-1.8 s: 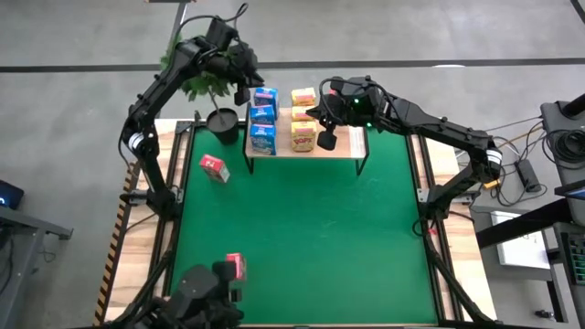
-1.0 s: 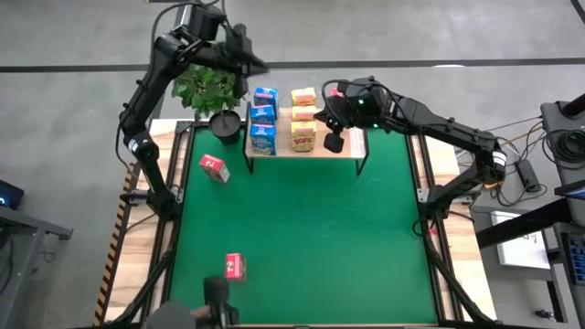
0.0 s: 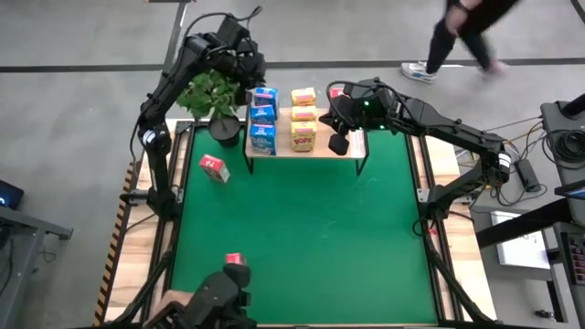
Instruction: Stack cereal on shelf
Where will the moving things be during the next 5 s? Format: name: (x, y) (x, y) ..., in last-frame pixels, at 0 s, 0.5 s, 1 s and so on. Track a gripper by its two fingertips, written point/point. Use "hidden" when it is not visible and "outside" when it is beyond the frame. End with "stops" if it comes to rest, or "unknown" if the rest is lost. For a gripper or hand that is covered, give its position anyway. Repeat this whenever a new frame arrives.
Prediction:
robot's left gripper: (265, 84)/(265, 86) (271, 73)/(271, 76) (270, 83)/(270, 86) (271, 124)/(270, 127) (278, 170)/(278, 170) (249, 250)/(249, 250) (219, 301)/(219, 301) (227, 262)/(227, 262) (229, 260)/(229, 260) (220, 279)/(220, 279) (225, 272)/(232, 276)
robot's right gripper: (319, 119)/(319, 119) (319, 121)/(319, 121) (314, 128)/(314, 128) (308, 165)/(308, 165) (317, 211)/(317, 211) (315, 233)/(315, 233) (309, 235)/(309, 235) (310, 236)/(310, 236) (301, 240)/(301, 240) (274, 248)/(274, 248) (282, 245)/(282, 245)

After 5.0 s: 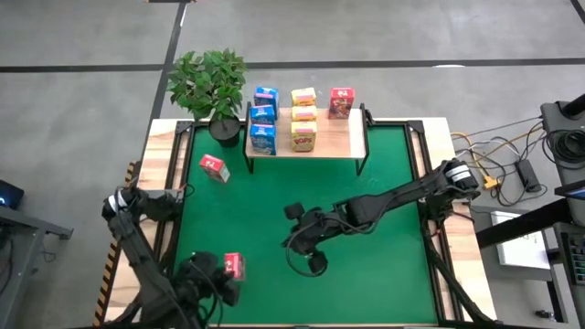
red cereal box: (236, 267) (236, 267) (235, 267) (254, 248) (274, 229) (300, 195) (324, 161) (333, 133) (336, 125) (336, 130) (330, 135)
robot's left gripper: (225, 272)/(232, 276) (217, 269)/(236, 275) (225, 266)/(242, 270) (231, 268)/(238, 270) (263, 241)/(268, 248) (298, 186)/(298, 194) (319, 156)/(318, 164) (328, 123)/(328, 131) (333, 121)/(333, 128) (334, 124)/(334, 132) (335, 121)/(335, 133)
robot's right gripper: (282, 245)/(282, 245) (296, 243)/(296, 243) (303, 249)/(303, 249) (311, 254)/(311, 254) (330, 249)/(330, 249) (343, 241)/(343, 241) (344, 237)/(344, 237) (344, 235)/(344, 235) stops

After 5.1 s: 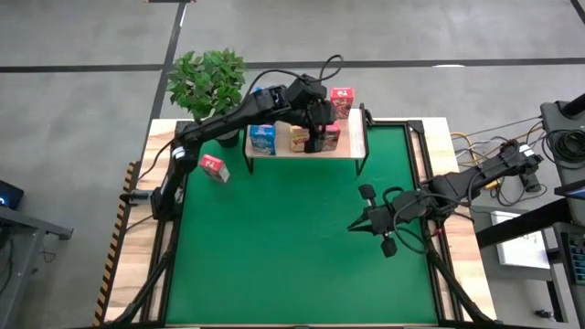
red cereal box: (328, 136) (326, 136) (326, 136) (326, 136) (326, 136) (326, 136) (326, 136) (330, 131) (336, 124) stops
robot's left gripper: (336, 121)/(335, 133) (324, 126)/(322, 140) (302, 134)/(301, 148) (282, 134)/(282, 148) (267, 131)/(269, 145) stops
robot's right gripper: (347, 231)/(347, 231) (340, 189)/(340, 189) (329, 153)/(329, 153) (324, 130)/(325, 128) (326, 132)/(326, 116) (324, 137)/(323, 119) (323, 137)/(323, 124) (324, 135)/(323, 125) (335, 121)/(335, 111) stops

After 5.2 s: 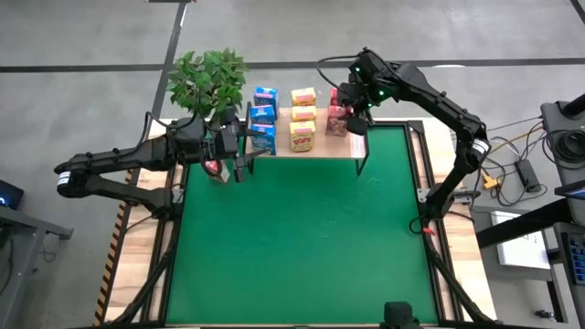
robot's left gripper: (266, 134)/(269, 147) (266, 134)/(269, 147) (266, 133)/(269, 147) (266, 134)/(269, 147) (266, 134)/(269, 147) (263, 146)/(265, 159) (238, 172)/(240, 182) (211, 163)/(214, 176) (216, 159)/(214, 172) (217, 160)/(215, 172) (220, 157)/(218, 169)
robot's right gripper: (338, 119)/(339, 108) (340, 117)/(341, 106) (326, 111)/(327, 104) (326, 109)/(326, 109) (327, 109)/(327, 109) (326, 132)/(326, 132) (330, 170)/(330, 170) (330, 179)/(330, 179) stops

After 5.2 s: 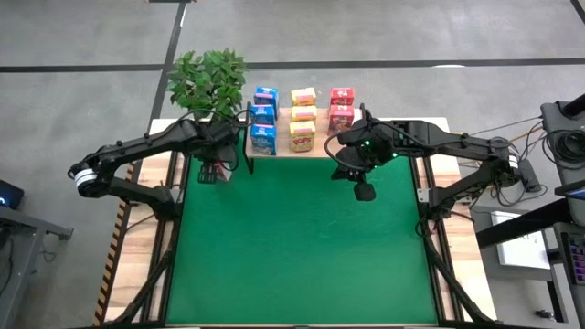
red cereal box: (217, 168) (217, 168) (217, 168) (216, 166) (248, 170) (281, 173) (311, 169) (336, 154) (340, 146) (339, 141) (335, 139)
robot's left gripper: (220, 155)/(218, 167) (218, 156)/(216, 171) (218, 160)/(216, 172) (215, 161)/(214, 170) (214, 178)/(215, 187) (260, 181)/(259, 192) (307, 158)/(305, 170) (327, 143)/(326, 154) (331, 133)/(333, 144) stops
robot's right gripper: (331, 179)/(331, 179) (331, 179)/(331, 179) (331, 179)/(331, 179) (331, 179)/(331, 179) (339, 188)/(338, 188) (348, 205)/(348, 205) (359, 203)/(359, 203) stops

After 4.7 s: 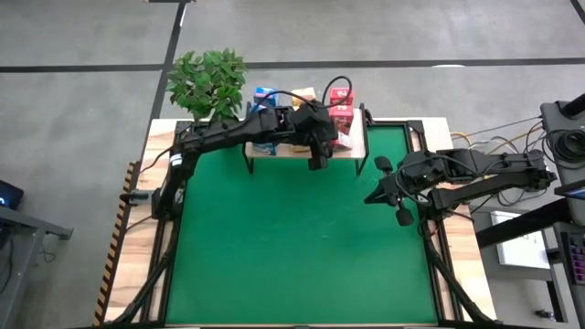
robot's left gripper: (331, 133)/(333, 145) (334, 131)/(335, 146) (322, 134)/(322, 151) (301, 138)/(302, 154) (282, 140)/(284, 156) (266, 141)/(269, 157) stops
robot's right gripper: (364, 203)/(364, 203) (364, 203)/(364, 203) (352, 189)/(352, 189) (336, 167)/(336, 167) (335, 139)/(335, 139) (331, 135)/(330, 122) (330, 140)/(328, 124) (327, 142)/(325, 126) (327, 142)/(325, 130) (333, 142)/(333, 132) (339, 138)/(341, 128)

